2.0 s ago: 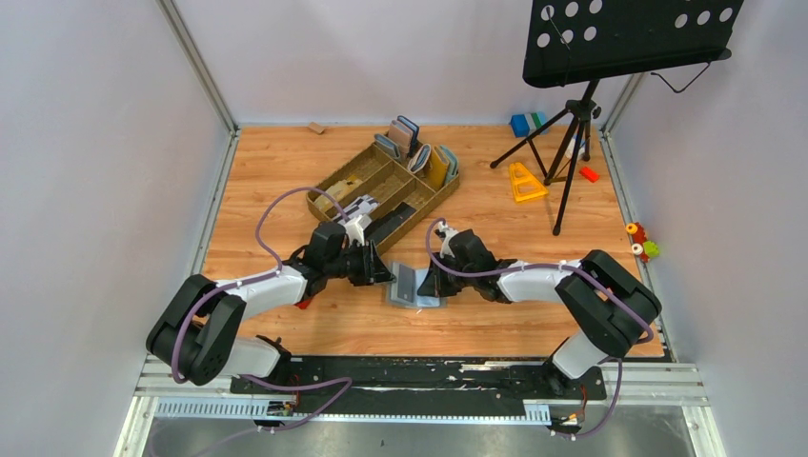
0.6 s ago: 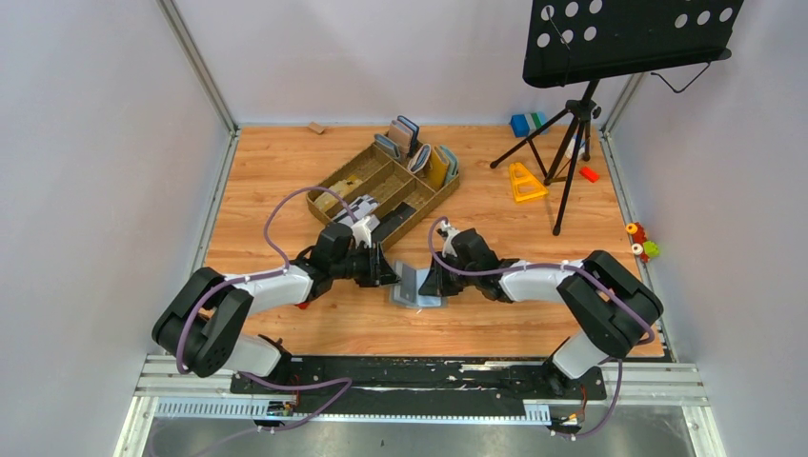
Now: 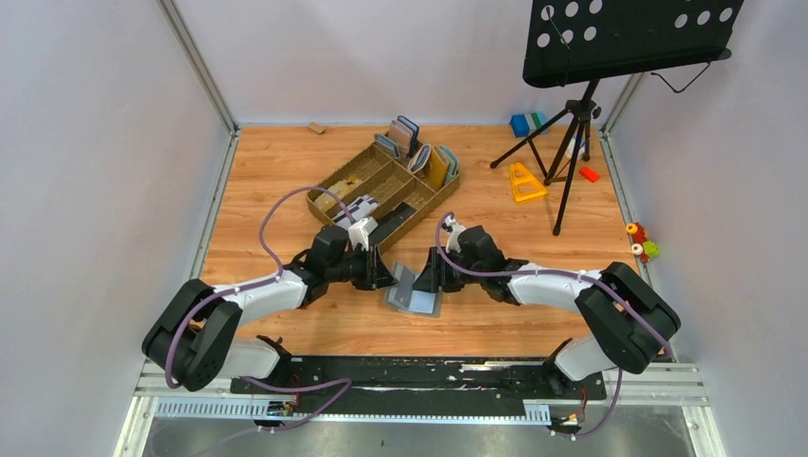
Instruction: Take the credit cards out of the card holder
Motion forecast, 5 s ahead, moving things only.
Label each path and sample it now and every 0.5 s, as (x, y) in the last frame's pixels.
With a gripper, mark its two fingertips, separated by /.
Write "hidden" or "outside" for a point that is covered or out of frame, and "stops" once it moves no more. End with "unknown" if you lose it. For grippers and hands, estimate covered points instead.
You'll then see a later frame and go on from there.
robot's right gripper: (415, 286)/(425, 285) (421, 287)/(433, 287) (418, 287)/(433, 288) (412, 287)/(427, 289) (396, 288)/(413, 292) (385, 290)/(406, 291) (389, 291)/(402, 291) (394, 293)/(409, 293) stops

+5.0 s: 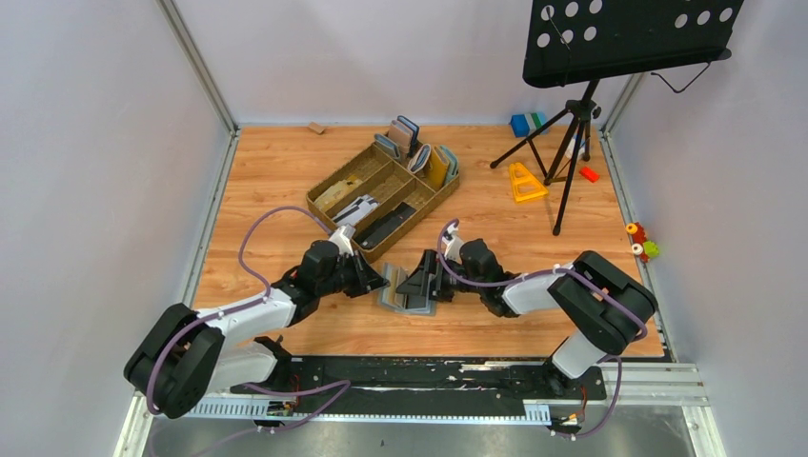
grey-blue card holder: (408, 290) (410, 292) (411, 292) (411, 292) (411, 290) (411, 285) (416, 279) stops
black credit card: (417, 290) (420, 293) (421, 292) (421, 291) (421, 289) (421, 286) (427, 279) stops
robot's left gripper: (388, 283)/(389, 283) (390, 285)/(390, 285) (390, 285)/(394, 284) (389, 287)/(403, 282) (396, 288)/(397, 288) (395, 283)/(395, 283) (399, 274)/(399, 274) (402, 266)/(402, 266) (385, 267)/(396, 264) (376, 262)/(388, 263) (398, 271)/(405, 271)
robot's right gripper: (398, 289)/(415, 293) (411, 292)/(421, 295) (418, 297)/(419, 297) (415, 294)/(416, 294) (419, 296)/(422, 297) (435, 282)/(449, 283) (432, 281)/(452, 282) (433, 277)/(442, 275) (436, 278)/(436, 278) stops

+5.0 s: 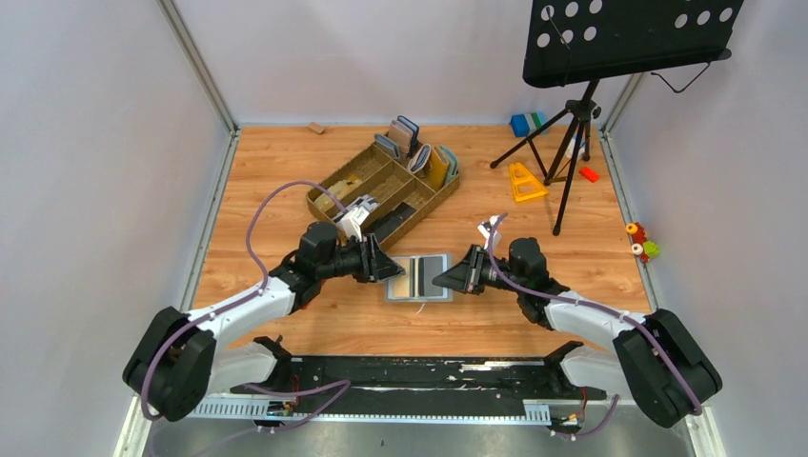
grey-blue card holder: (418, 278) (418, 274) (417, 273) (416, 272) (413, 272) (413, 273) (415, 272) (419, 271) (424, 273) (432, 278) (434, 280)
black credit card: (429, 276) (427, 273) (426, 271) (425, 270) (422, 271) (421, 271) (417, 271) (413, 271) (405, 273) (395, 276) (382, 262)
robot's left gripper: (398, 271)/(405, 271) (404, 269)/(409, 268) (409, 268)/(412, 266) (409, 267)/(412, 266) (411, 271)/(413, 269) (415, 267)/(415, 267) (411, 268)/(411, 268) (405, 268)/(405, 268) (398, 270)/(398, 270) (389, 272)/(389, 272) (379, 263)/(379, 263)

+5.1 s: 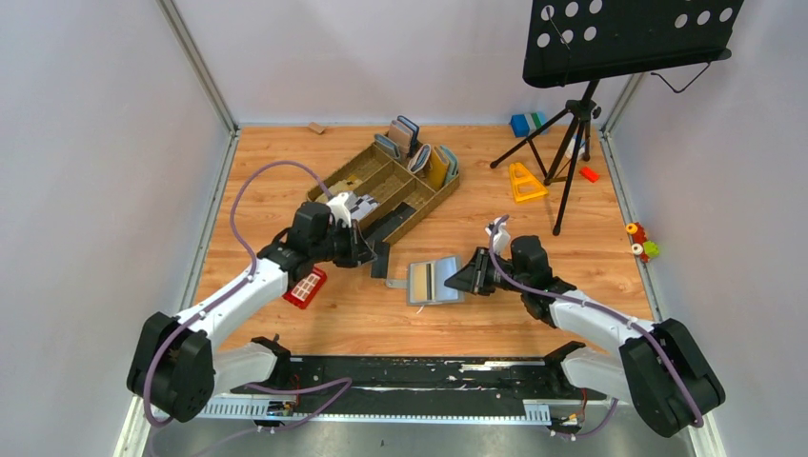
grey-blue card holder: (434, 280) (439, 279) (443, 278) (446, 278) (449, 276) (448, 268) (447, 257) (451, 263) (450, 268) stops
black credit card: (380, 260) (368, 242) (356, 224) (352, 216) (352, 210) (365, 219) (374, 223) (384, 224) stops
robot's left gripper: (375, 256)/(375, 256) (355, 199)/(355, 199) (353, 217)/(353, 217) (350, 216)/(350, 216) (353, 201)/(353, 201) (366, 209)/(366, 209) (372, 223)/(372, 223) (373, 224)/(373, 224) (370, 225)/(385, 236) (346, 217)/(380, 232) (372, 258)/(396, 266)
robot's right gripper: (446, 282)/(447, 282) (448, 279)/(449, 279) (457, 277)/(457, 277) (455, 274)/(456, 274) (466, 277)/(468, 277) (460, 268)/(461, 268) (458, 252)/(459, 252) (463, 265)/(464, 265) (463, 266)/(464, 266) (459, 271)/(460, 271) (454, 268)/(454, 268)

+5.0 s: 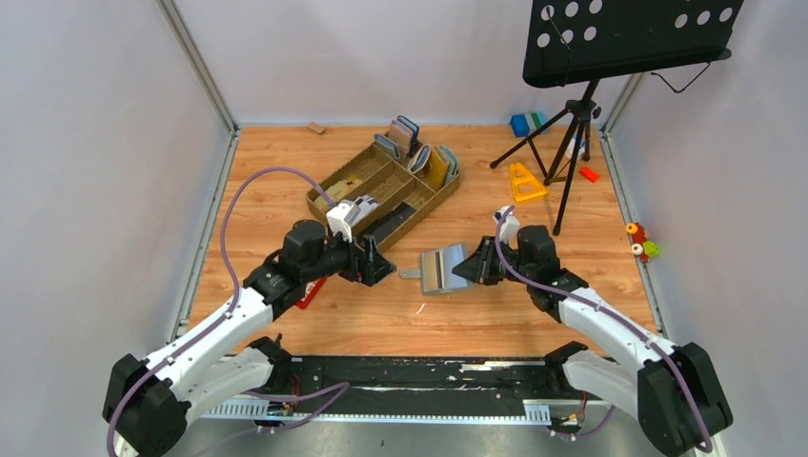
grey-blue card holder: (444, 269) (437, 269) (432, 267) (427, 264) (424, 263) (423, 264) (420, 270) (417, 274) (419, 272) stops
robot's left gripper: (370, 257)/(395, 266) (387, 254)/(404, 260) (385, 253)/(400, 255) (386, 254)/(397, 257) (403, 257)/(406, 258) (406, 260)/(406, 261) (403, 264)/(404, 264) (401, 269)/(402, 269) (405, 267)/(406, 267) stops
robot's right gripper: (454, 269)/(455, 269) (447, 270)/(448, 270) (442, 267)/(442, 267) (441, 265)/(441, 265) (440, 263)/(440, 262) (440, 264)/(441, 264) (444, 262)/(448, 261) (434, 272)/(436, 269) (422, 273)/(423, 272) stops

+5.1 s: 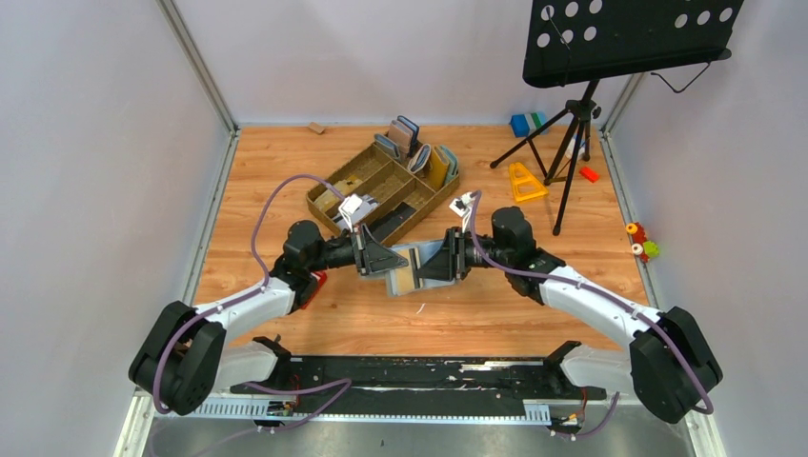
grey-blue card holder: (420, 268) (420, 270) (423, 283) (426, 299) (429, 307) stops
robot's left gripper: (407, 262)/(408, 262) (407, 263)/(408, 264) (413, 280)/(415, 280) (415, 300)/(418, 300) (414, 301)/(420, 301) (411, 301)/(420, 302) (394, 297)/(413, 302) (359, 294)/(385, 295) (373, 307)/(390, 305) (383, 311)/(388, 310) (390, 303)/(393, 302)
robot's right gripper: (416, 273)/(419, 271) (418, 275)/(418, 275) (424, 291)/(424, 291) (434, 305)/(434, 305) stops

